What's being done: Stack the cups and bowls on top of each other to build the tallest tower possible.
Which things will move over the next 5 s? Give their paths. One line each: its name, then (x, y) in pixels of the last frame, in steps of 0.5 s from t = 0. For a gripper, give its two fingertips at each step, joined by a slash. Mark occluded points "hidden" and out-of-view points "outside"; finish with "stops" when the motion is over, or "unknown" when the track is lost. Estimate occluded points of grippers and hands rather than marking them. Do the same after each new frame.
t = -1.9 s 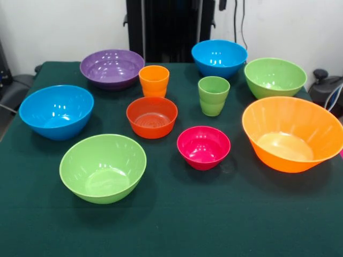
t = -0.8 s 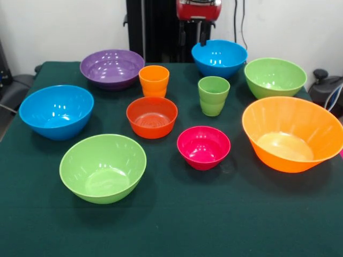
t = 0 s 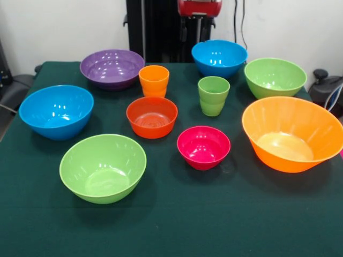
gripper: (205, 41)/(190, 41) (205, 37)/(189, 36) (207, 44)/(190, 43) (201, 57)/(184, 56) (195, 71)/(179, 70) (199, 79)/(183, 77) (202, 80)/(185, 79) (202, 82)/(185, 81) (205, 80)/(188, 79) (219, 79)/(202, 78) (219, 81)/(202, 80)

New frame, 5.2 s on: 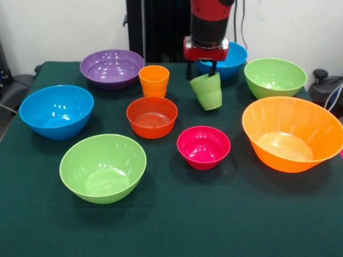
green cup: (207, 91) (212, 86) (213, 87) (213, 89) (209, 88) (201, 85) stops
gripper: (213, 80)/(197, 80) (211, 80)/(196, 80) (211, 79)/(196, 79) (214, 77)/(198, 76) (217, 68)/(201, 67) (220, 68)/(203, 68) (223, 70)/(207, 70) (213, 70)/(196, 69) (195, 64)/(178, 63) (193, 64)/(176, 63) (194, 70)/(177, 69)

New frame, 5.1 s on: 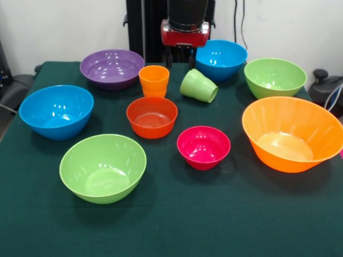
gripper: (193, 70)/(177, 69) (187, 68)/(171, 67) (184, 60)/(168, 59) (184, 53)/(167, 51) (179, 59)/(161, 57) (164, 65)/(147, 62) (161, 69)/(144, 67) (170, 77)/(154, 76) (170, 78)/(153, 77) (170, 78)/(153, 77) (172, 83)/(156, 82)

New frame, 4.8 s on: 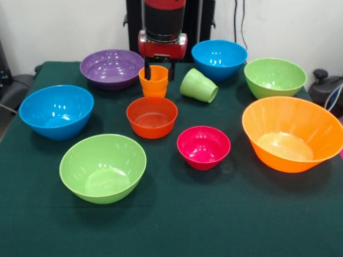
orange cup: (154, 82) (154, 82) (154, 82) (154, 82) (154, 82) (155, 81) (159, 80) (160, 79) (158, 82) (156, 84) (155, 84)
gripper: (171, 81)/(154, 80) (173, 84)/(156, 83) (174, 79)/(157, 78) (174, 72)/(158, 70) (178, 71)/(162, 70) (183, 72)/(168, 71) (185, 73)/(170, 73) (186, 74)/(171, 74) (176, 74)/(176, 74) stops

